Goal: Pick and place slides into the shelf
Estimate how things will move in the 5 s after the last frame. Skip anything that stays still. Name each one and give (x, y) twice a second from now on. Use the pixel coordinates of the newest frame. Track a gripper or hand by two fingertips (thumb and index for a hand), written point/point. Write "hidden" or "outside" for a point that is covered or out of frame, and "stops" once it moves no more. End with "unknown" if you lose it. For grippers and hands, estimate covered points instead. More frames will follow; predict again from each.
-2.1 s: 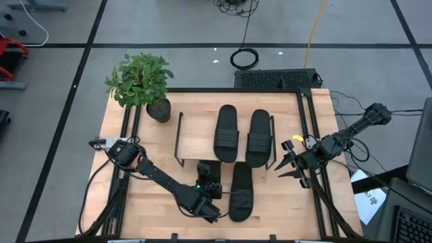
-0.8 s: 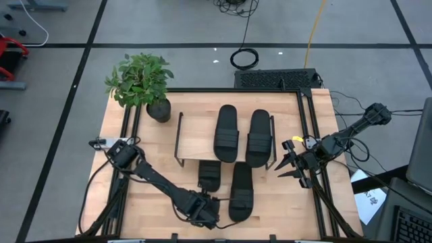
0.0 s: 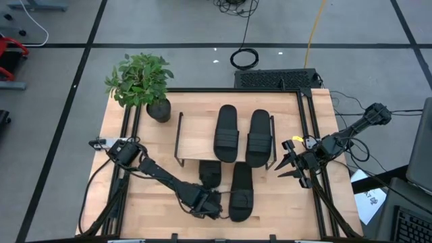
black slide sandal: (226, 134) (226, 134) (226, 134) (226, 134) (226, 134) (226, 134) (226, 134) (228, 136) (228, 136) (233, 140) (233, 140)
robot's left gripper: (207, 193)/(207, 193) (196, 194)/(196, 194) (212, 169)/(212, 169) (179, 138)/(179, 138) (175, 141)/(175, 141) (176, 144)/(176, 144) (182, 153)/(182, 153) (183, 162)/(183, 162) (179, 154)/(179, 154) (183, 164)/(183, 164) (184, 158)/(184, 159)
robot's right gripper: (279, 176)/(276, 170) (279, 176)/(276, 170) (280, 175)/(277, 170) (280, 175)/(277, 170) (280, 175)/(277, 170) (280, 175)/(277, 170) (280, 175)/(277, 170) (279, 176)/(277, 170) (279, 176)/(277, 170) (279, 176)/(276, 170) (270, 149)/(271, 143)

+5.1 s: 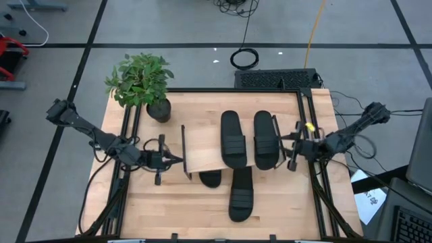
black slide sandal: (233, 140) (233, 140) (233, 140) (230, 141) (226, 142) stops
black slide sandal: (266, 140) (266, 140) (266, 141) (263, 142) (259, 145) stops
wooden shelf with metal legs: (232, 146) (232, 146) (231, 146) (229, 147) (225, 149) stops
robot's left gripper: (184, 160)/(184, 160) (182, 163)/(182, 163) (181, 160)/(181, 160) (181, 160)/(181, 160) (181, 152)/(181, 152) (181, 151)/(181, 152) (181, 154)/(181, 155) (180, 160)/(180, 161) stops
robot's right gripper: (272, 144)/(274, 138) (302, 111)/(302, 111) (291, 141)/(291, 141) (280, 149)/(280, 149) (273, 159)/(273, 159) (273, 156)/(273, 156) (279, 139)/(279, 139) (276, 160)/(276, 160) (276, 201)/(276, 201) (299, 229)/(299, 229) (271, 221)/(271, 221)

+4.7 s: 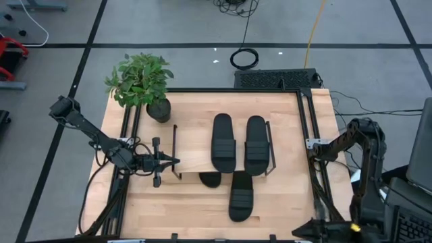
black slide sandal: (242, 191) (242, 191) (242, 191) (242, 191) (242, 191) (242, 191) (242, 191) (240, 188) (241, 182) (245, 172) (248, 174)
robot's right gripper: (293, 234)/(293, 234) (262, 217)/(262, 217) (258, 224)/(255, 213) (246, 224)/(244, 214) (238, 221)/(238, 211) (241, 218)/(241, 208) (239, 211)/(239, 202) (237, 202)/(237, 201) (238, 197)/(238, 197) (244, 183)/(244, 183) (244, 193)/(244, 192)

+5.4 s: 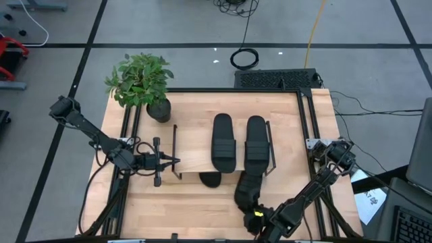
robot's right gripper: (238, 205)/(238, 203) (237, 214)/(236, 211) (244, 213)/(243, 203) (241, 202)/(243, 192) (246, 194)/(248, 186) (248, 188)/(250, 182) (247, 187)/(247, 186) (246, 198)/(246, 198) (246, 214)/(246, 214) (234, 207)/(234, 207) (241, 204)/(241, 204)

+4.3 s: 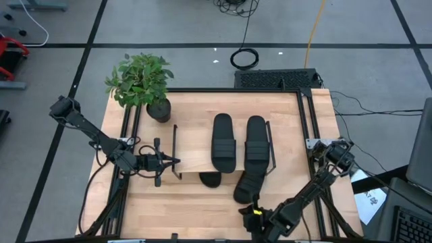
black slide sandal: (252, 177) (249, 175) (246, 174) (244, 173) (243, 171) (242, 169) (241, 166) (240, 163) stops
robot's right gripper: (239, 211)/(239, 210) (236, 202)/(236, 202) (245, 203)/(245, 203) (246, 207)/(246, 207) (249, 204)/(249, 204) (245, 197)/(245, 196) (242, 190)/(242, 190) (242, 188)/(242, 188) (244, 197)/(244, 197) (257, 205)/(257, 205) (266, 196)/(266, 196)

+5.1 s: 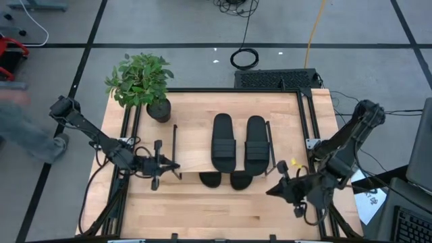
human hand: (28, 97)/(28, 103) (39, 70)/(38, 76) (58, 47)/(56, 53) outside outside outside outside outside outside outside outside
robot's left gripper: (180, 165)/(180, 166) (179, 171)/(179, 172) (183, 140)/(183, 141) (161, 129)/(161, 129) (158, 124)/(158, 124) (140, 125)/(140, 125) (152, 132)/(152, 132) (162, 145)/(162, 145) (164, 153)/(164, 153) stops
robot's right gripper: (267, 194)/(267, 194) (251, 182)/(251, 182) (264, 146)/(264, 146) (279, 142)/(279, 142) (283, 141)/(283, 140) (290, 141)/(290, 141) (285, 146)/(285, 146) (277, 151)/(277, 151) (272, 154)/(272, 154) stops

